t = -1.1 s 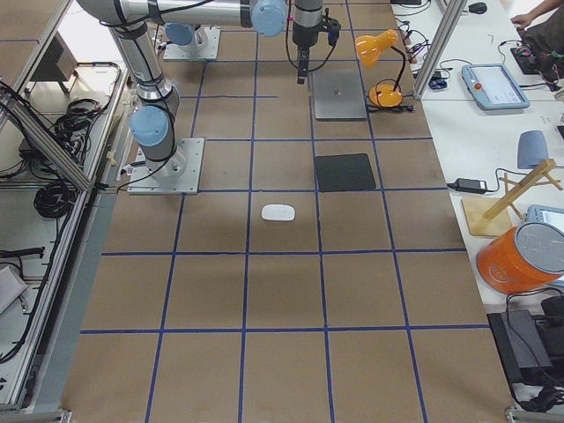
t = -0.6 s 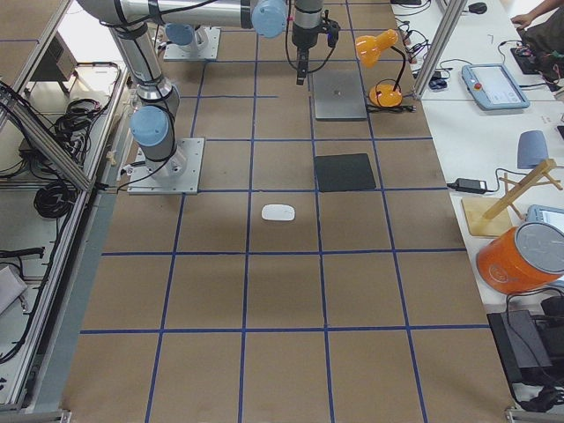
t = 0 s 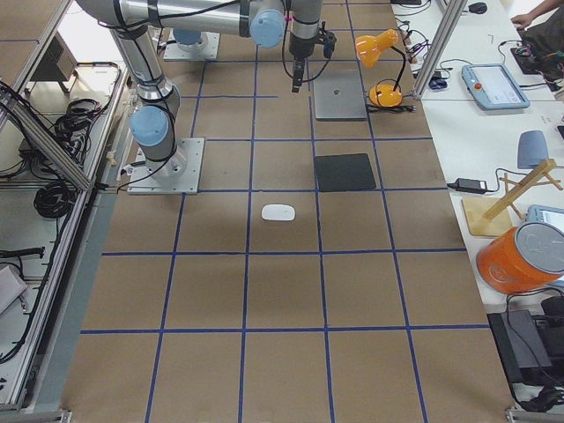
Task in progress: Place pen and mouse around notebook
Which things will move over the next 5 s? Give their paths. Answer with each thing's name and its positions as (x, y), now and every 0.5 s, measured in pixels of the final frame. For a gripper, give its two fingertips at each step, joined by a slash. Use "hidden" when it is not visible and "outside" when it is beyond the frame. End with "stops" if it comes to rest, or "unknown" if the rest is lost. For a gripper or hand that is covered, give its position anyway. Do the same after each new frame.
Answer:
white computer mouse: (279, 212) (279, 212) (279, 212) (279, 212) (279, 212) (279, 212) (279, 212) (300, 196) (327, 177) (345, 164) (342, 167)
right gripper: (295, 93)/(296, 86) (293, 136)/(294, 129) (289, 172)/(291, 163) (285, 190)/(286, 182) (281, 209)/(282, 200) (279, 220)/(279, 210) (279, 223)/(279, 211) (302, 207)/(301, 195) (329, 187)/(328, 175) (348, 174)/(347, 162) (346, 176)/(345, 164)
left gripper: outside outside (292, 14)/(292, 8) (291, 17)/(291, 11) (290, 19)/(290, 14) (291, 23)/(290, 19) (295, 28)/(291, 25) (290, 49)/(286, 47) (283, 74)/(278, 73) (280, 91)/(273, 90) (287, 90)/(271, 89)

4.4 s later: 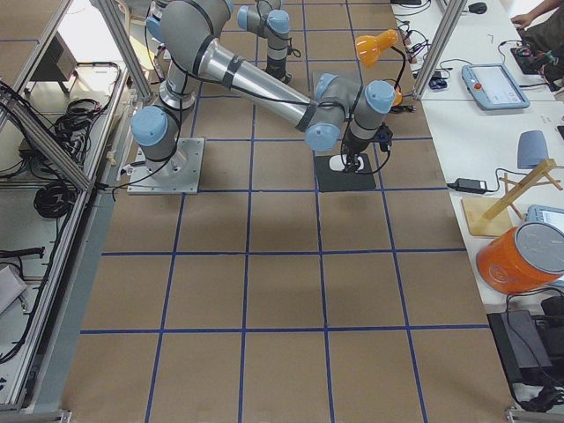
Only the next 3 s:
right gripper: (349, 173)/(347, 161) (347, 175)/(346, 164) (345, 178)/(344, 166) (345, 161)/(345, 151) (343, 137)/(344, 129) (313, 91)/(314, 84) (316, 84)/(316, 77)
left gripper: (279, 91)/(273, 91) (285, 90)/(272, 89) (291, 89)/(270, 88) (294, 57)/(277, 51) (295, 18)/(286, 7) outside outside

